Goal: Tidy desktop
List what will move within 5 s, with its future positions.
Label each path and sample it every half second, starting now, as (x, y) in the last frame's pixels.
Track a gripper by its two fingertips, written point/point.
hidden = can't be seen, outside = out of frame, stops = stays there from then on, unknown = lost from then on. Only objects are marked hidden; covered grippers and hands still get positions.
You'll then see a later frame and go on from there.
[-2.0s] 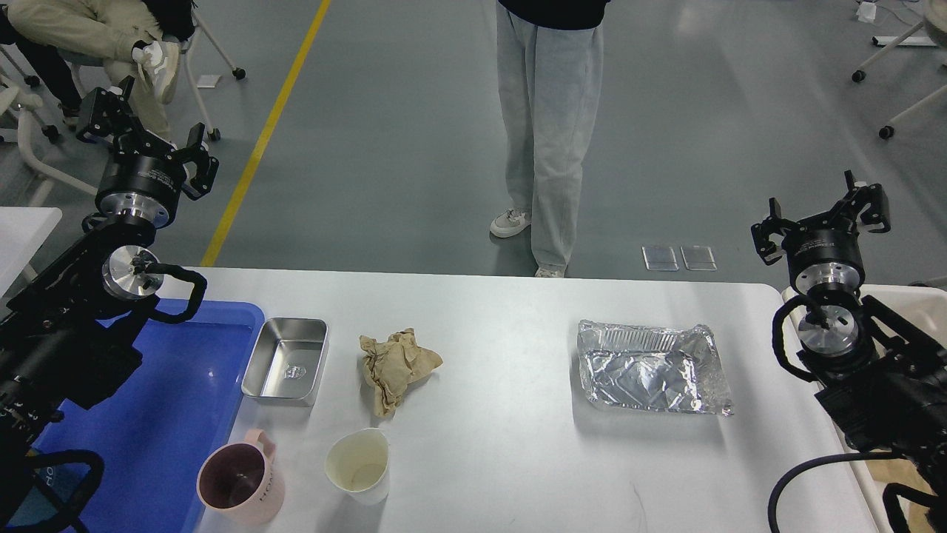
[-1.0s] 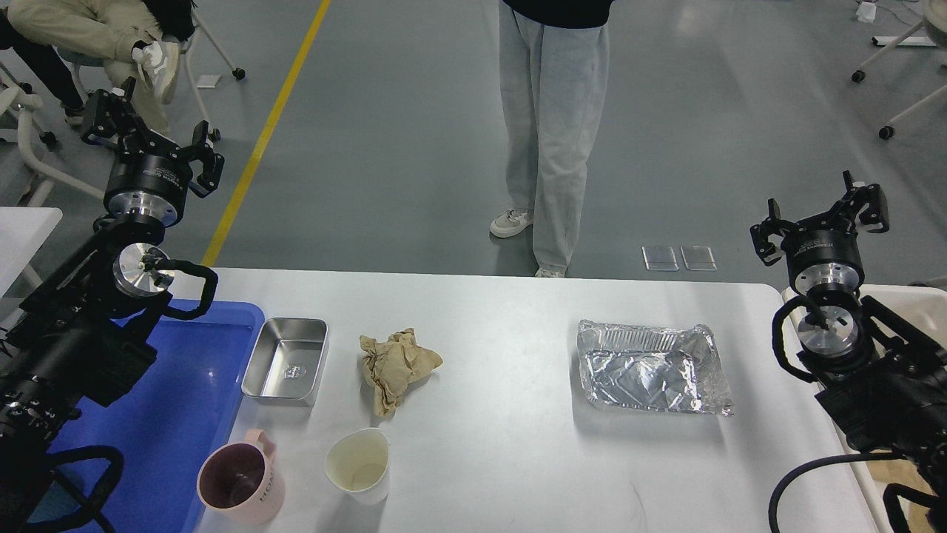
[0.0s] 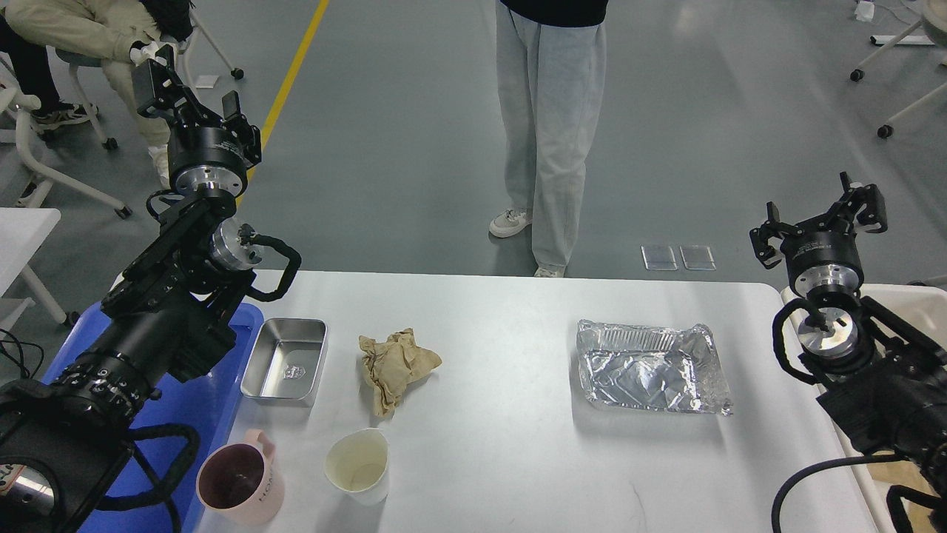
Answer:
robot's left gripper: (171, 47)/(230, 90) (330, 94)/(355, 148) (273, 217)/(264, 260) (231, 301)/(210, 334) (172, 360)/(146, 400) (129, 407)/(86, 446) (122, 402)/(71, 434) (158, 409)/(108, 433) (196, 423)/(146, 440) (235, 445)/(187, 449) (249, 462)/(209, 461)
robot's right gripper: (840, 171)/(774, 199) (835, 174)/(769, 201) (808, 174)/(745, 203) (788, 179)/(729, 210) (763, 179)/(708, 213) stops

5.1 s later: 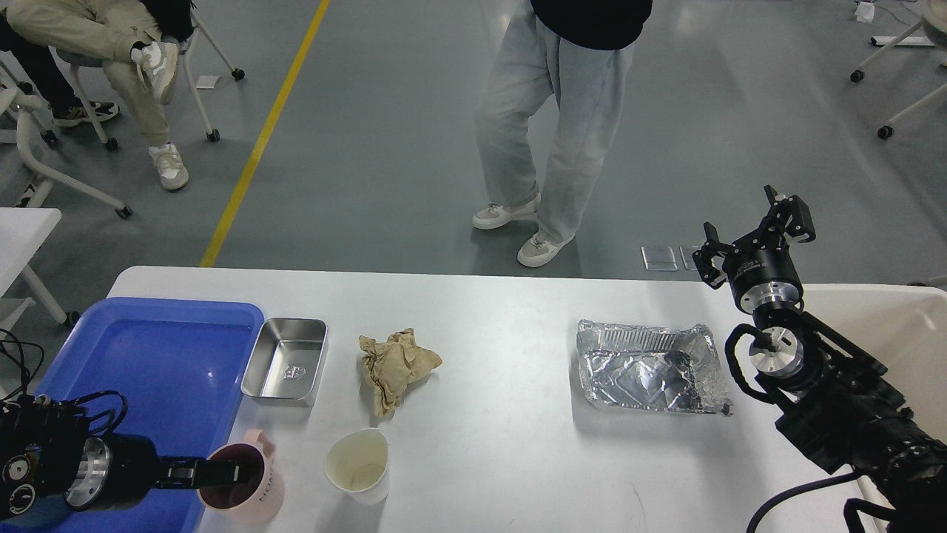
pink HOME mug: (241, 481) (243, 483) (248, 490) (229, 488) (157, 475) (100, 471) (110, 480) (107, 493) (118, 493) (125, 493) (126, 493)
robot's left gripper: (248, 469)/(211, 468) (229, 486)/(225, 486) (225, 485)/(225, 485) (185, 491)/(185, 491) (126, 470)/(125, 470) (59, 471)/(58, 471) (76, 483)/(74, 483) (71, 494)/(69, 494) (90, 488)/(75, 491) (105, 481)/(46, 491) (135, 453)/(76, 464)

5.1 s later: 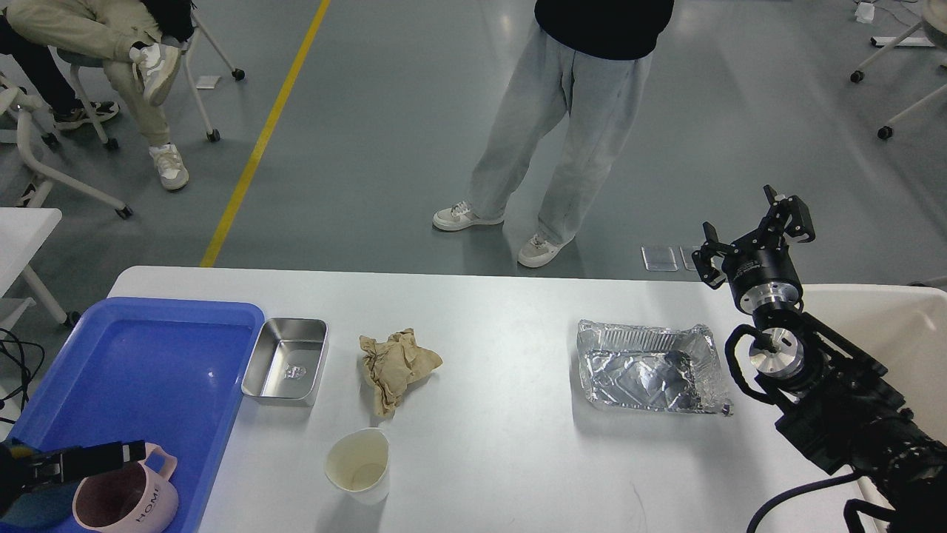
robot's left gripper: (143, 446)/(87, 458) (124, 392)/(72, 404) (77, 295)/(26, 312) (57, 237)/(17, 270) (116, 244)/(75, 277) (206, 278)/(169, 306) (244, 330)/(199, 346) (255, 332)/(208, 342) (254, 358)/(217, 361) (261, 364)/(232, 366) (262, 372)/(252, 372)
robot's right gripper: (764, 184)/(709, 218) (763, 184)/(708, 218) (760, 182)/(706, 216) (756, 189)/(702, 222) (744, 188)/(691, 223) (739, 186)/(687, 220) (737, 185)/(686, 220) (741, 186)/(689, 222) (742, 190)/(691, 225) stops

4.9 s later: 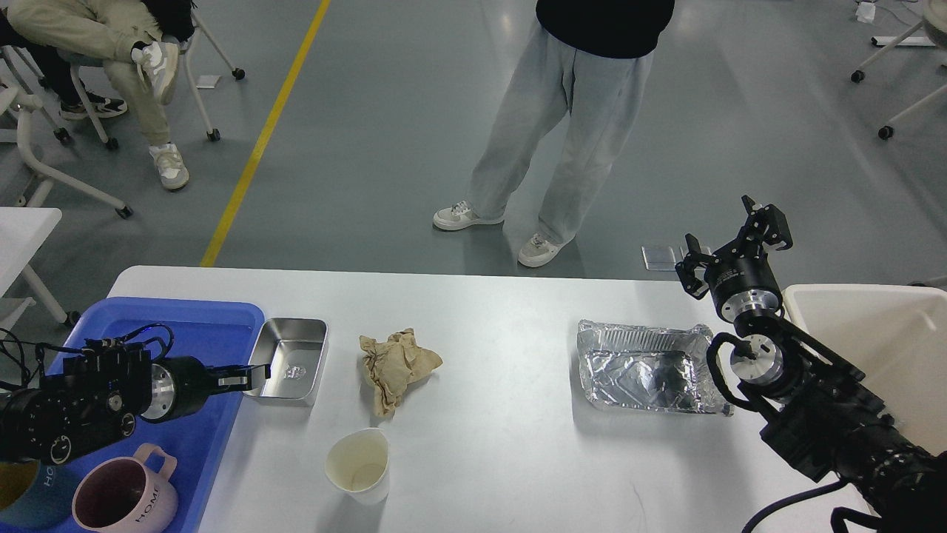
small stainless steel tray: (286, 360) (309, 375) (304, 368) (263, 355) (183, 339) (146, 339) (168, 352) (183, 366) (178, 376) stops
robot's left gripper: (264, 366)/(247, 367) (269, 376)/(269, 376) (276, 372)/(276, 372) (226, 356)/(226, 356) (125, 336)/(125, 336) (109, 348)/(108, 348) (152, 366)/(151, 366) (144, 369)/(129, 370) (158, 351)/(113, 359) (224, 143)/(192, 163) outside/(139, 31)

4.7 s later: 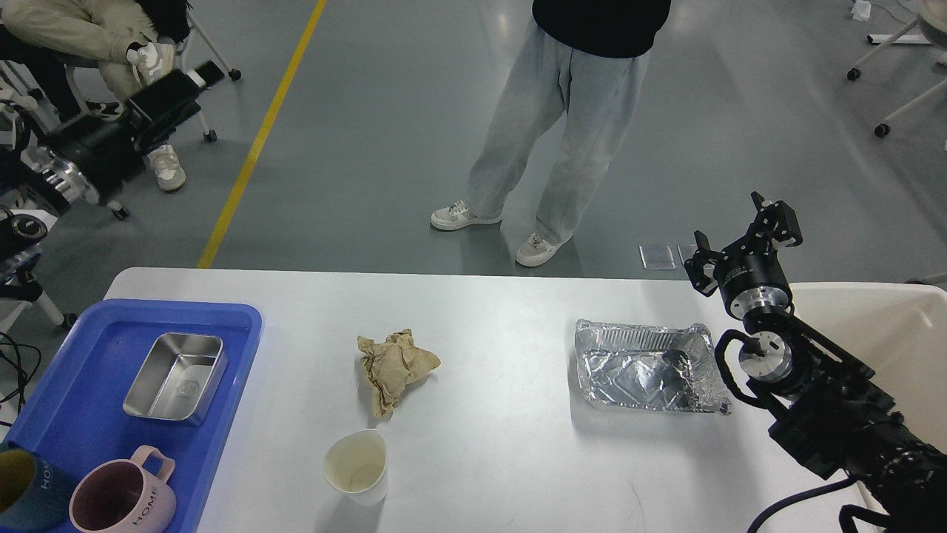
robot's left gripper: (215, 59)/(194, 93) outside/(134, 50) (156, 107)/(220, 143) (175, 139)/(238, 170) (180, 148)/(242, 179) (184, 151)/(246, 181) (185, 153)/(247, 184) (186, 154)/(247, 186) (185, 155)/(245, 187) (174, 160)/(235, 192) (159, 171)/(220, 203)
robot's right gripper: (752, 191)/(700, 227) (750, 188)/(701, 225) (755, 190)/(707, 228) (788, 167)/(754, 216) (735, 191)/(753, 233) (819, 308)/(860, 326) (883, 290)/(916, 322) (866, 326)/(911, 343) (822, 350)/(873, 355) (743, 369)/(792, 365) (681, 371)/(728, 368)

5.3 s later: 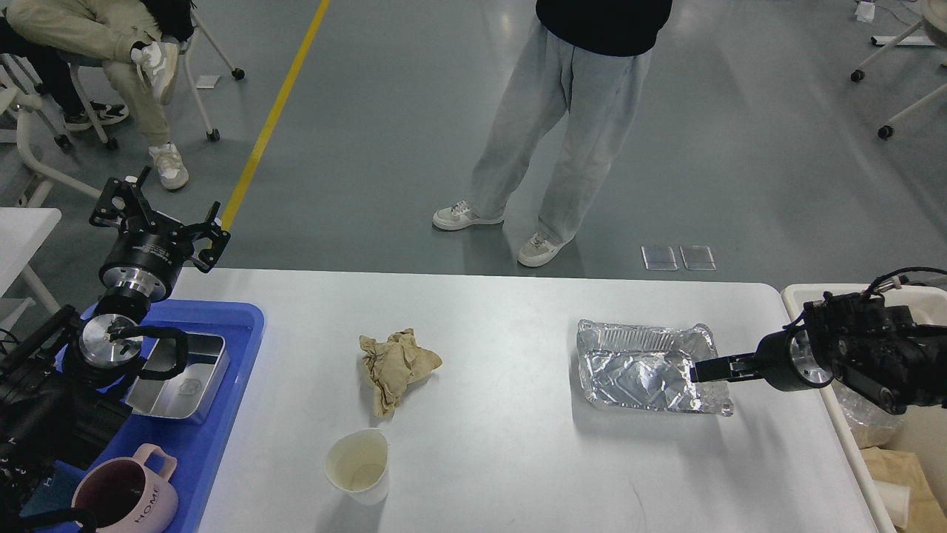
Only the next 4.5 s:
aluminium foil tray: (653, 369) (653, 369) (652, 368) (650, 366) (638, 343) (655, 296) (683, 282) (702, 302) stops
robot's left gripper: (155, 171)/(216, 203) (152, 170)/(214, 202) (152, 169)/(214, 201) (150, 173)/(211, 206) (143, 185)/(205, 217) (138, 191)/(199, 225) (128, 194)/(189, 228) (132, 204)/(190, 241) (103, 206)/(161, 245) (206, 207)/(235, 257)
robot's right gripper: (689, 375)/(736, 371) (690, 378)/(718, 374) (704, 385)/(704, 385) (702, 378)/(702, 378) (682, 373)/(682, 373) (695, 350)/(695, 350) (721, 317)/(721, 317) (740, 348)/(740, 348) (750, 345)/(750, 345) (747, 345)/(747, 345)

